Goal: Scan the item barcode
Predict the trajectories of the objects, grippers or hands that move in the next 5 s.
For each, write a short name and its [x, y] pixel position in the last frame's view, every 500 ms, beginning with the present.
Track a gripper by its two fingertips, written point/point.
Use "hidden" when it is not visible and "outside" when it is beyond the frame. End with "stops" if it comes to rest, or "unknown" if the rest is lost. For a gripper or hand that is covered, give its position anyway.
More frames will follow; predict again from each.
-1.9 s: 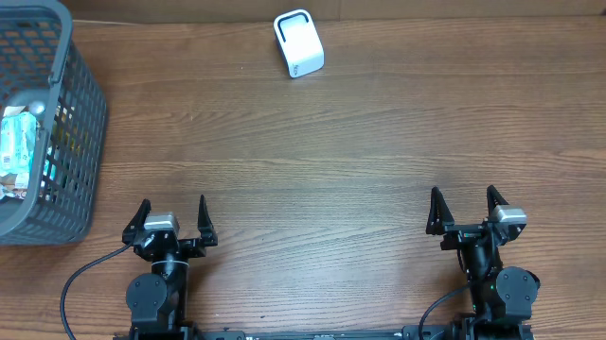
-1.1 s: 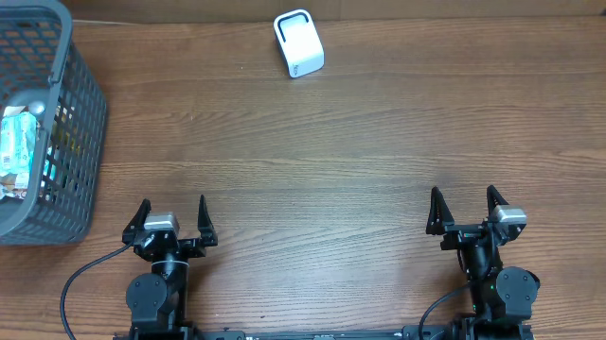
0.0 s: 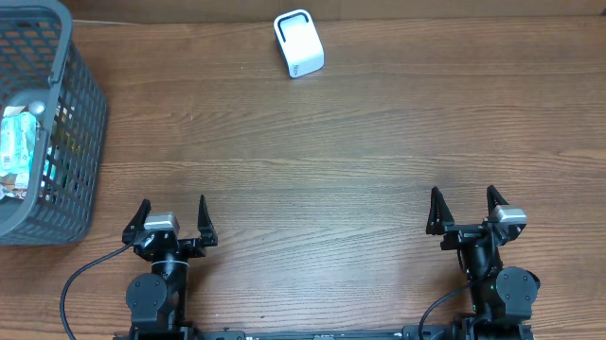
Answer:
robot's left gripper: [150, 201]/[200, 197] [150, 201]/[200, 197] [150, 201]/[200, 197] [150, 201]/[200, 197] [150, 201]/[200, 197] [150, 201]/[200, 197] [150, 201]/[200, 197] [150, 201]/[200, 197] [150, 201]/[200, 197] [150, 201]/[200, 197] [132, 194]/[186, 186]

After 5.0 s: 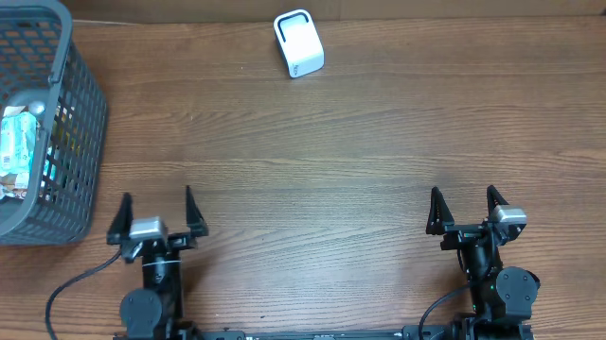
robot's left gripper: [132, 194]/[186, 186] [89, 207]/[161, 202] [41, 244]/[137, 243] outside/[105, 253] [6, 40]/[129, 77] [118, 35]/[188, 46] [159, 53]/[182, 55] [178, 76]/[185, 76] [152, 78]/[208, 78] [107, 76]/[170, 71] outside/[42, 60]

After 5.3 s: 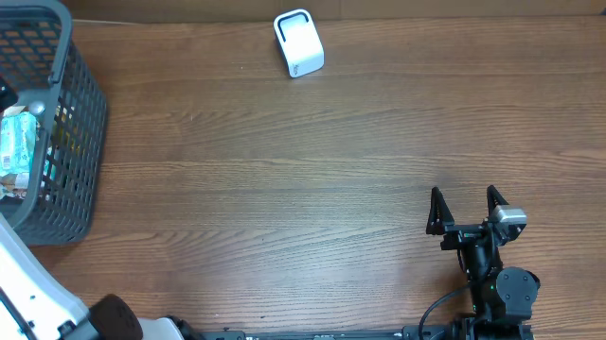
yellow bottle with silver cap: [52, 127] [52, 127] [52, 127] [52, 127] [52, 127] [37, 109] hidden [148, 1] [253, 49] [364, 108] hidden
robot's left gripper: outside outside/[7, 89] [0, 117]/[45, 98] [41, 119]/[72, 109] [47, 118]/[71, 111] [46, 116]/[60, 112] outside outside [256, 17]/[275, 18] [370, 88]/[386, 91] [398, 116]/[414, 119]

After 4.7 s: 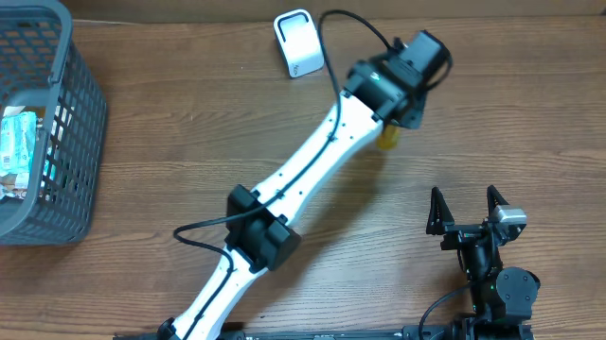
yellow bottle with silver cap: [391, 127] hidden hidden [394, 147] stops
robot's left gripper: [387, 105]/[403, 108] [400, 117]/[416, 119] [394, 124]/[409, 126] [391, 135]/[409, 137] [380, 135]/[422, 142] [358, 55]/[414, 61] [117, 25]/outside outside/[37, 6] outside/[44, 73] outside outside

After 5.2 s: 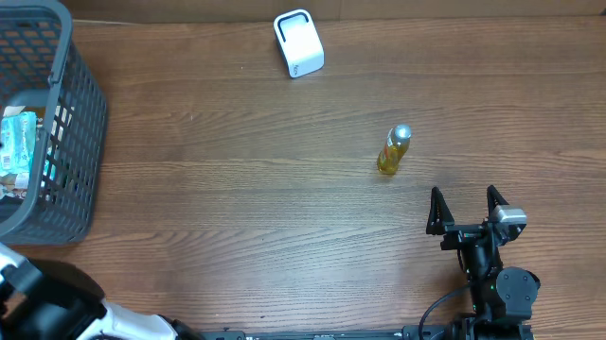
jar with green lid: hidden hidden hidden hidden hidden hidden [13, 68] [100, 82] [244, 104] [321, 144] [344, 173]
robot's left gripper: outside [15, 182]/[54, 150] [21, 185]/[64, 157] [38, 193]/[77, 166] [45, 190]/[75, 168] [35, 179]/[61, 161] outside [104, 36]/[134, 23] [259, 81]/[292, 85] [320, 142]/[349, 152] [330, 167]/[356, 179]

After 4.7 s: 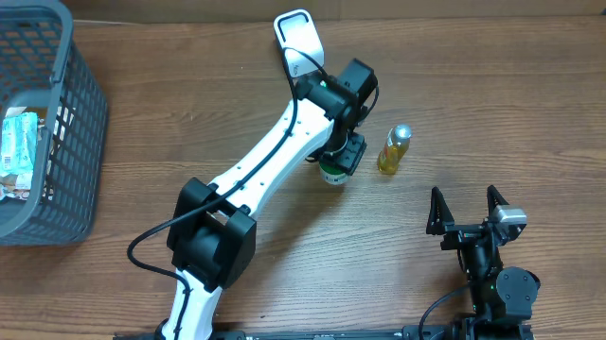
jar with green lid: [334, 165] [351, 178] stops
small teal tissue pack: hidden hidden hidden hidden [212, 236] [212, 236] [212, 236] [212, 236] [217, 232] [234, 215] [238, 210]
robot's left gripper: [321, 156]/[349, 167] [338, 171]/[364, 183] [330, 173]/[370, 193] [323, 114]/[373, 132] [271, 147]/[272, 147] [247, 204]/[247, 204] [218, 242]/[219, 241] [199, 246]/[200, 245] [202, 255]/[205, 254] [213, 221]/[221, 217] [208, 199]/[218, 196]

